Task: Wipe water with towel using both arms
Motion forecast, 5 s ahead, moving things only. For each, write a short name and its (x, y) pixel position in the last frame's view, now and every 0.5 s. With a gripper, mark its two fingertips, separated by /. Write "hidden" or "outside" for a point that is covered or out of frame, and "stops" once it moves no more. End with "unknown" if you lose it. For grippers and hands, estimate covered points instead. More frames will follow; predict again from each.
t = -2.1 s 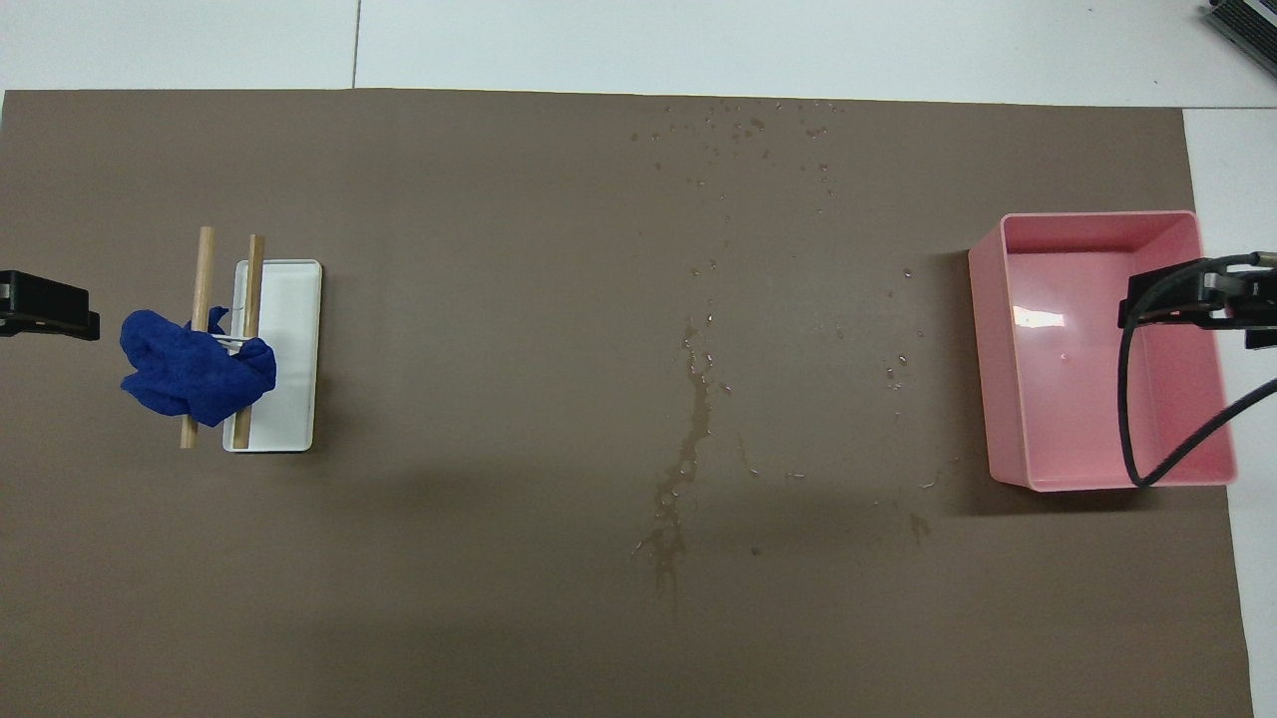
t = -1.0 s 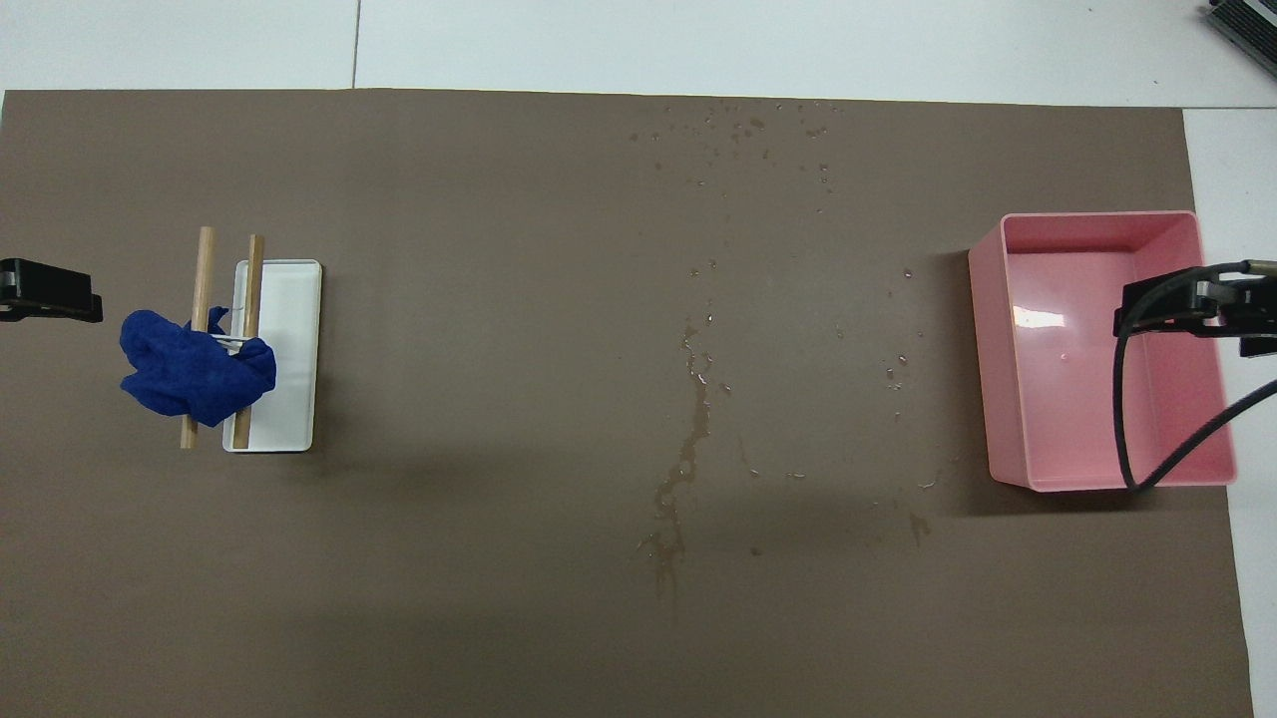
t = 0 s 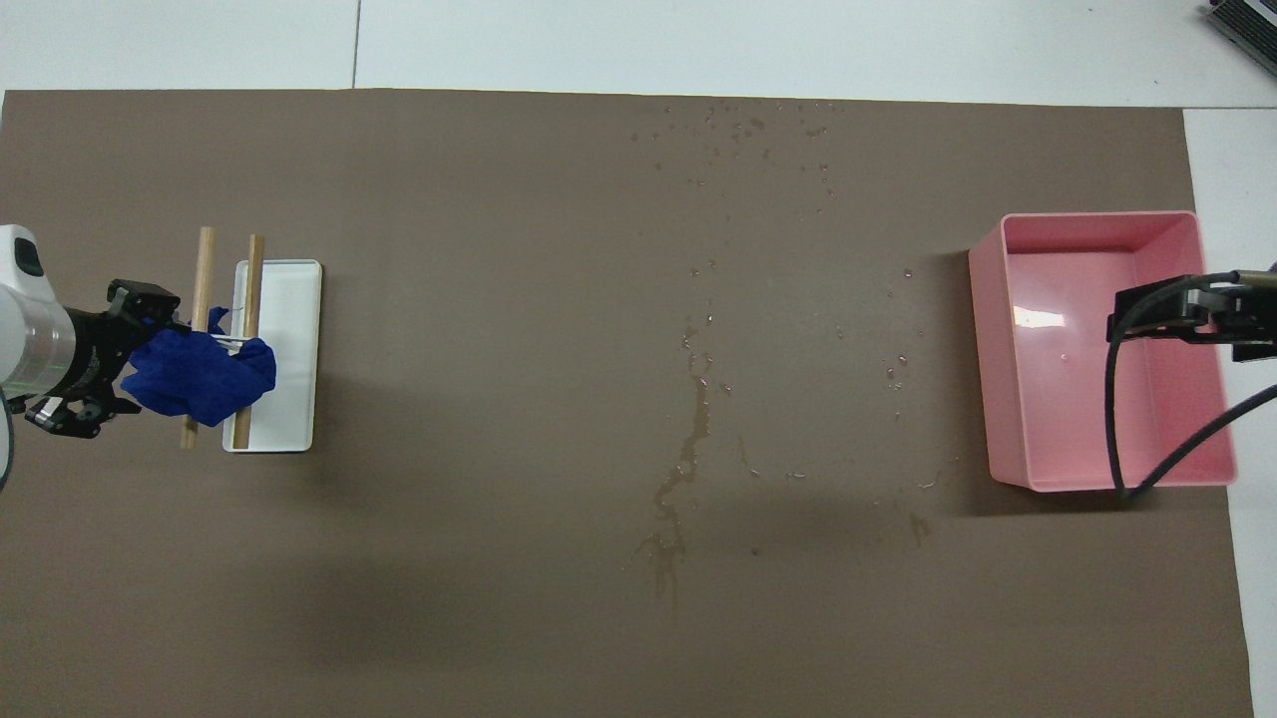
blue towel: (196, 367) (199, 371) (221, 375) (312, 364) (498, 339) (679, 315) (745, 305) (776, 312) (769, 314) (790, 292) (832, 229)
robot's left gripper: (174, 325)/(127, 399) (180, 338)/(151, 388) (183, 358)/(171, 377) (275, 335)/(268, 353) (476, 310)/(476, 331) (647, 290)/(656, 311) (712, 289)/(725, 310) (762, 313)/(775, 335) (754, 305)/(767, 327) (698, 263)/(740, 352) (494, 228)/(510, 343)
robot's right gripper: (1228, 347)/(1111, 330) (1225, 349)/(1109, 332) (1238, 342)/(1121, 324) (1229, 323)/(1113, 304) (1043, 353)/(962, 278) (855, 372)/(809, 264) (815, 351)/(781, 241) (782, 333)/(753, 240) (762, 307)/(756, 293) (776, 299)/(771, 286) (848, 213)/(844, 200)

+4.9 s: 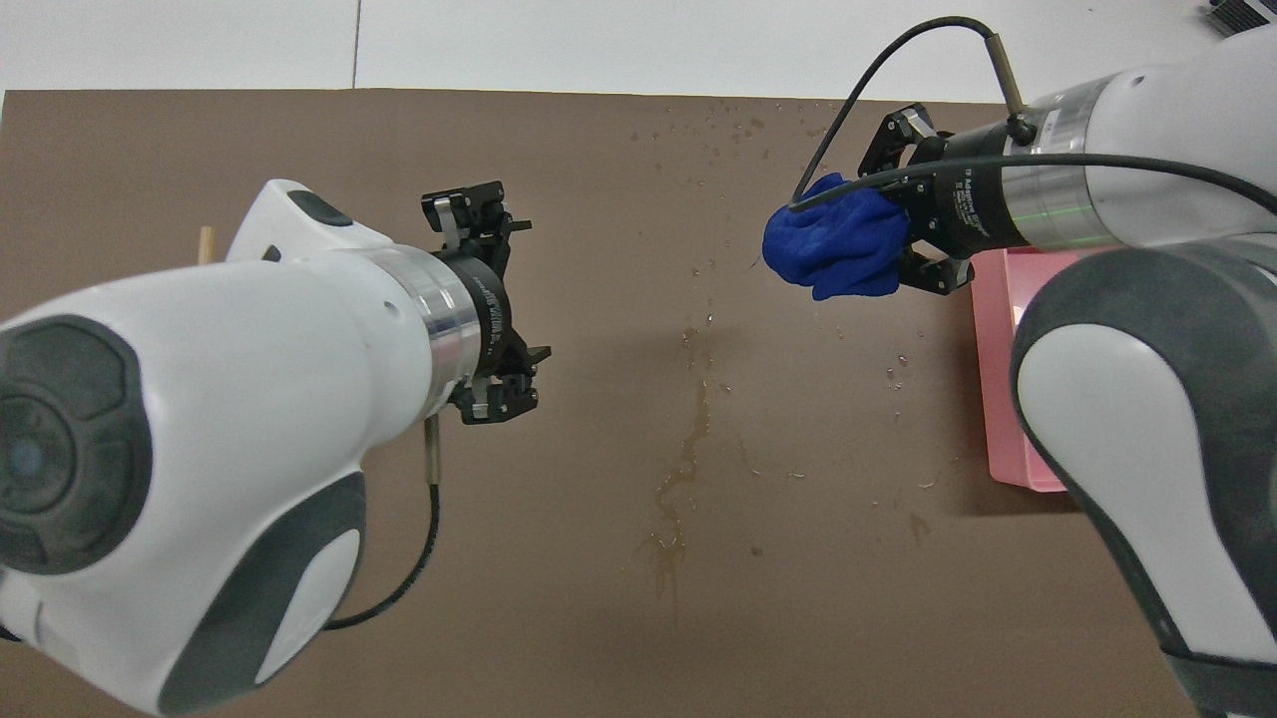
blue towel: (838, 239) (793, 171) (746, 160) (720, 204) (713, 282) (681, 404) (665, 506) (669, 571) (727, 491) (820, 439) (1050, 407)
robot's left gripper: (520, 226)/(543, 342) (382, 256)/(339, 358) (238, 303)/(143, 362) (170, 321)/(60, 346) (183, 354)/(77, 363) (173, 361)/(65, 364) stops
robot's right gripper: (847, 229)/(842, 216) (805, 150)/(802, 140) (749, 139)/(746, 131) (718, 200)/(714, 193) (712, 290)/(708, 282) (684, 422)/(680, 414) (674, 516)/(670, 508) (684, 590)/(678, 583) (743, 527)/(734, 523) (846, 440)/(837, 437) (1044, 396)/(1033, 391)

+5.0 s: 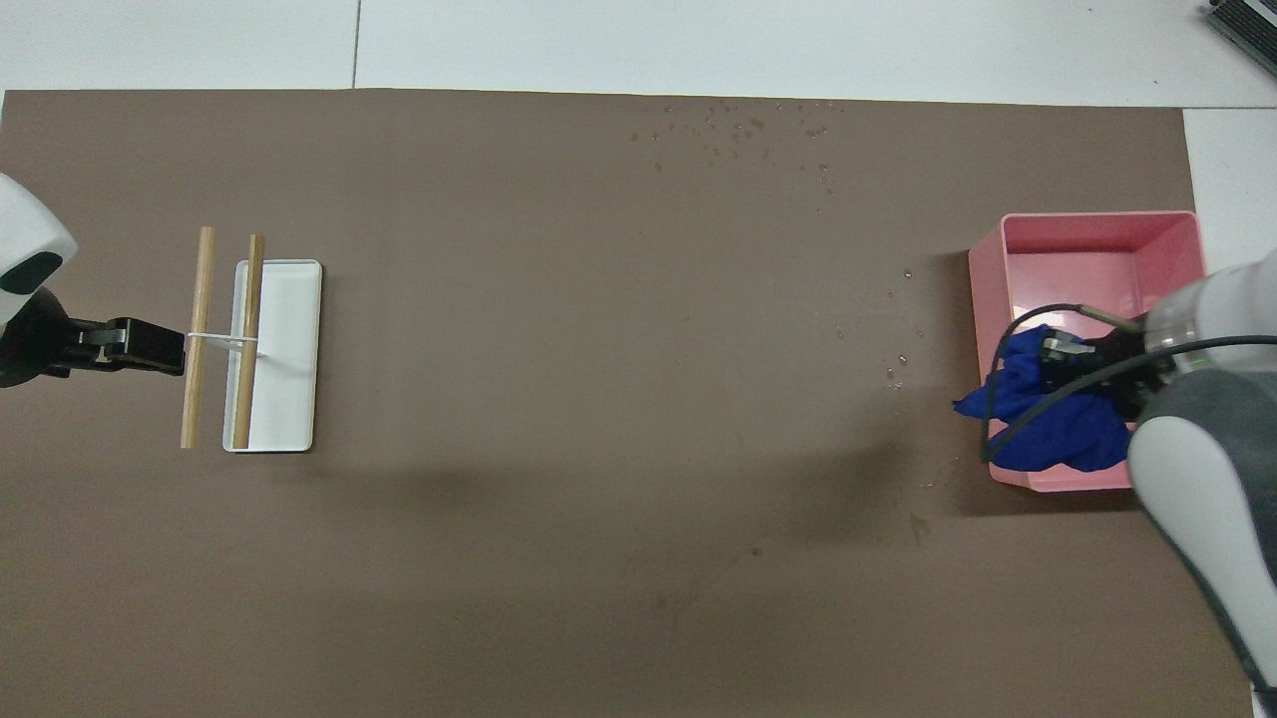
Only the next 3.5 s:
blue towel: (1050, 407) (1164, 372) (1089, 380) (1067, 385) stops
robot's right gripper: (1044, 396)/(1033, 391) (1184, 354)/(1174, 349) (1111, 369)/(1092, 360) (1182, 356)/(1106, 322) (1130, 340)/(1035, 332) (1171, 315)/(1059, 303) (1178, 342)/(1069, 329) (1176, 349)/(1067, 336)

